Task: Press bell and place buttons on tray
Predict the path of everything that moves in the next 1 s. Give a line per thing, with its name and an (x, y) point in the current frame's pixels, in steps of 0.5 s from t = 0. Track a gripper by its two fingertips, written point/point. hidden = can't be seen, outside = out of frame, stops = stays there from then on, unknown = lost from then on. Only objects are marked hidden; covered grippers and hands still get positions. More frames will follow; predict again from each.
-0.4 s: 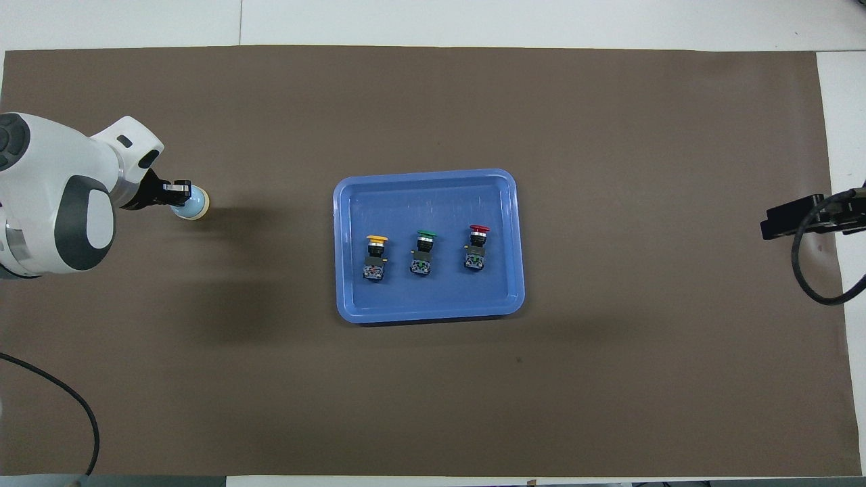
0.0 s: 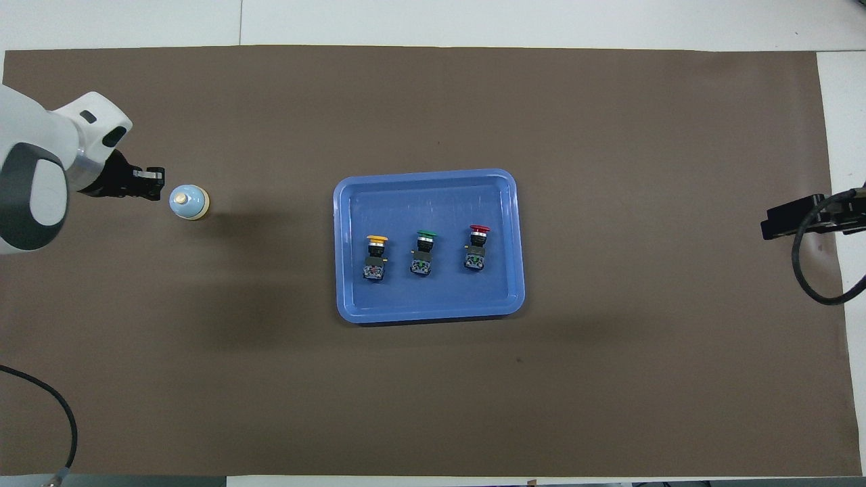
robot's left gripper: (158, 194)/(158, 194) (59, 213)/(50, 214) (69, 229)/outside

